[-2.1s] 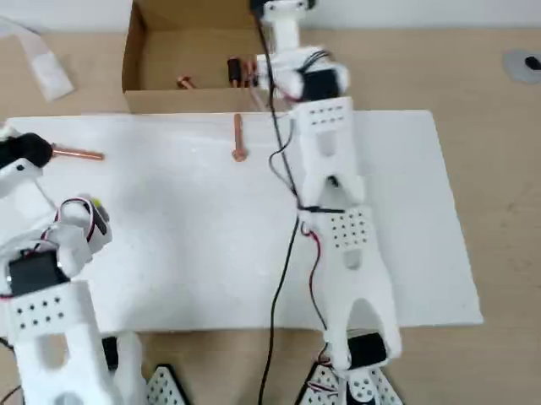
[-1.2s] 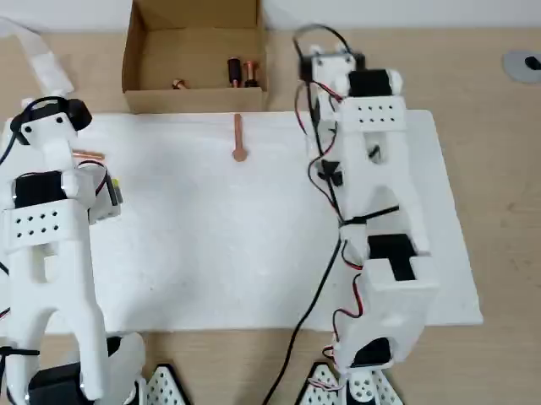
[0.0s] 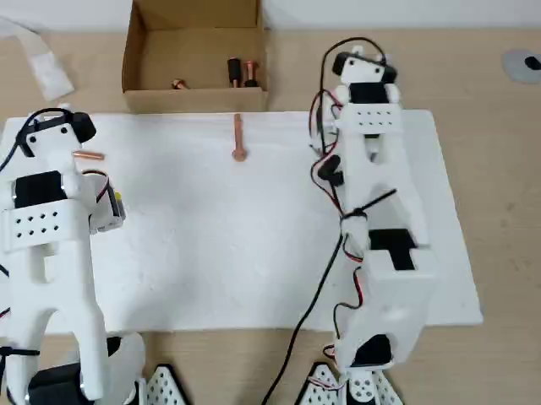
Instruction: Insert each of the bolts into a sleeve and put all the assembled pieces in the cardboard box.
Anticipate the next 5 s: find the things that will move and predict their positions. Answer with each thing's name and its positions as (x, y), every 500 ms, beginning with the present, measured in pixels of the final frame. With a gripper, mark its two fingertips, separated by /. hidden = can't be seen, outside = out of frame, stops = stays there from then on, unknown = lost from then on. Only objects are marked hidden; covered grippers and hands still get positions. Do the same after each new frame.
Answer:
black sleeve: (329, 168) (321, 168) (317, 167) (312, 164) (301, 163) (299, 167) (300, 166) (300, 164) (299, 163) (293, 163) (304, 159)
left gripper: (86, 189)/(118, 195) (86, 189)/(118, 195) (86, 189)/(118, 195) (86, 189)/(118, 195) (86, 189)/(118, 195) (84, 191)/(115, 196) (80, 195)/(110, 200) (75, 200)/(104, 203) stops
right gripper: (322, 154)/(365, 171) (310, 158)/(349, 174) (307, 159)/(344, 172) (302, 158)/(338, 167) (291, 160)/(330, 165) (288, 165)/(326, 163) (288, 163)/(325, 160) (288, 161)/(323, 157) (286, 161)/(322, 156) (283, 164)/(321, 157) (302, 157)/(339, 150)

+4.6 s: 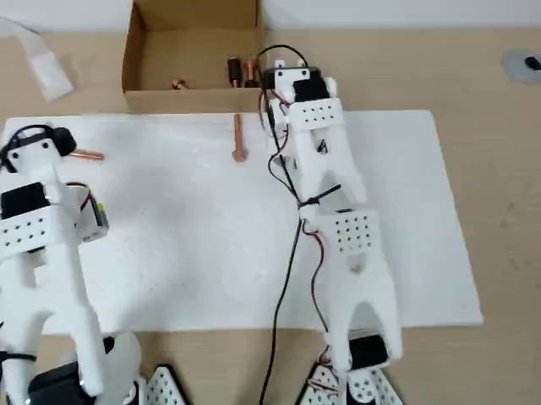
black sleeve: (292, 163) (307, 158) (312, 157) (310, 157) (317, 157) (323, 159) (325, 160) (325, 148) (320, 152) (317, 155) (316, 155)
black sleeve: hidden hidden (440, 115) (491, 105) (521, 99) hidden hidden hidden hidden hidden hidden
left gripper: (72, 202)/(101, 205) (72, 202)/(101, 205) (72, 202)/(101, 205) (72, 202)/(101, 205) (72, 202)/(101, 205) (72, 202)/(101, 205) (67, 202)/(96, 203) (38, 212)/(63, 207) (29, 175)/(52, 162) (37, 166)/(56, 153) (46, 168)/(61, 159)
right gripper: (282, 165)/(320, 158) (307, 155)/(343, 148) (330, 150)/(365, 141) (331, 150)/(367, 137) (313, 156)/(347, 141) (316, 167)/(341, 150) (323, 169)/(334, 151) (325, 156)/(330, 140) (319, 160)/(324, 143) (316, 163)/(321, 146) (315, 163)/(320, 147)

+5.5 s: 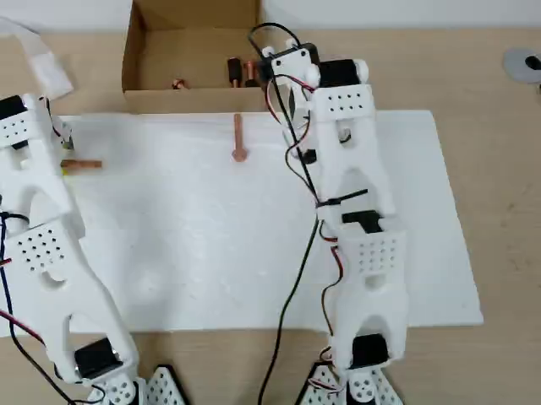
copper bolt: (73, 164) (63, 156) (68, 140) (87, 122) (104, 125) (131, 139) (158, 153) (174, 164) (175, 172) (181, 180) (192, 184)
black sleeve: (314, 155) (303, 155) (296, 154) hidden hidden hidden hidden (209, 217) stops
black sleeve: hidden hidden (511, 101) (488, 105) (469, 109) (459, 112) (449, 114) (442, 116) stops
left gripper: (56, 170)/(66, 164) (48, 157)/(56, 150) (54, 134)/(62, 128) (73, 106)/(86, 103) (89, 104)/(107, 101) (116, 122)/(135, 119) (143, 141)/(162, 136) (159, 155)/(179, 149) (158, 162)/(179, 157) (165, 169)/(187, 165) (177, 172)/(199, 170)
right gripper: (314, 164)/(319, 147) (303, 163)/(307, 146) (279, 149)/(286, 135) (268, 143)/(283, 132) (279, 172)/(299, 159) (248, 192)/(267, 177) (217, 211)/(236, 194) (198, 222)/(217, 205) (197, 221)/(216, 203) (198, 221)/(216, 202) (202, 219)/(219, 201)

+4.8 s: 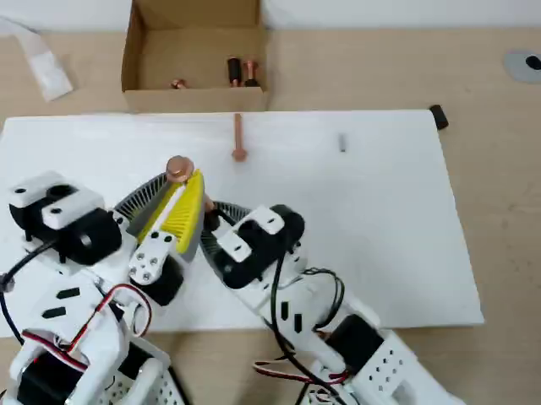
copper bolt: (191, 183) (194, 185) (199, 179) (201, 180) (202, 182) (203, 180) (206, 193) (217, 193) hidden hidden hidden
black sleeve: (210, 217) (214, 210) (215, 211) (215, 212) (215, 212) (215, 212) (212, 208) (220, 204) hidden hidden hidden
left gripper: (176, 172)/(199, 170) (178, 171)/(200, 170) (184, 164)/(206, 163) (186, 165)/(208, 164) (188, 169)/(209, 168) (191, 169)/(211, 167) (194, 185)/(234, 190) (177, 184)/(225, 188) (117, 159)/(126, 160) (102, 165)/(110, 165) (102, 165)/(110, 165)
right gripper: (200, 221)/(217, 202) (205, 217)/(221, 198) (205, 218)/(221, 199) (205, 218)/(221, 199) (205, 218)/(221, 199) (205, 218)/(221, 199) (205, 216)/(221, 198) (212, 211)/(229, 195) (209, 112)/(225, 104) (217, 84)/(233, 78) (216, 85)/(232, 78)

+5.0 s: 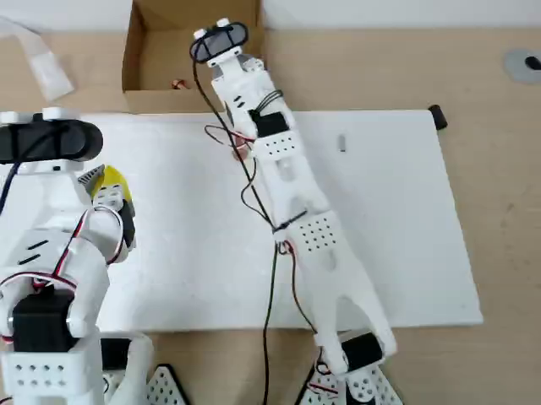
copper bolt: (239, 138) (239, 138) (239, 138) (239, 138) (239, 138) (239, 138) (221, 139) (198, 141) (176, 142) (166, 171) (157, 201)
left gripper: (102, 165)/(110, 165) (110, 174)/(151, 169) (160, 149)/(195, 145) (202, 129)/(231, 128) (216, 134)/(238, 134) (229, 138)/(245, 140) (215, 137)/(229, 140) (195, 134)/(207, 140) (175, 132)/(185, 139) (161, 165)/(168, 174) (146, 198)/(151, 209)
right gripper: (216, 85)/(232, 78) (214, 87)/(252, 54) (300, 75)/(335, 55) (371, 66)/(403, 57) (384, 70)/(415, 62) (396, 73)/(427, 67) stops

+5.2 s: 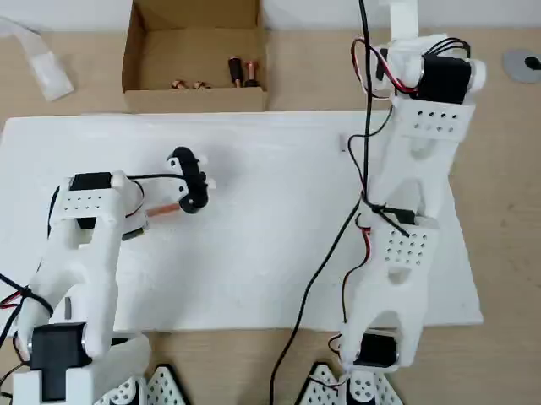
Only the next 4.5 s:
copper bolt: (153, 213) (152, 216) (152, 217) (152, 217) (152, 217) (150, 218) (149, 219) (149, 221) (146, 231) (120, 224)
left gripper: (140, 212)/(145, 223) (138, 214)/(144, 226) (133, 218)/(137, 215) (127, 223)/(129, 199) (121, 228)/(121, 184) (124, 235)/(126, 197) (126, 237)/(128, 208) (128, 234)/(129, 217) (124, 235)/(125, 224) (99, 223)/(105, 212)
right gripper: (401, 73)/(431, 68) (385, 70)/(416, 64) (376, 69)/(406, 63) (367, 69)/(398, 62) (359, 69)/(390, 62) stops

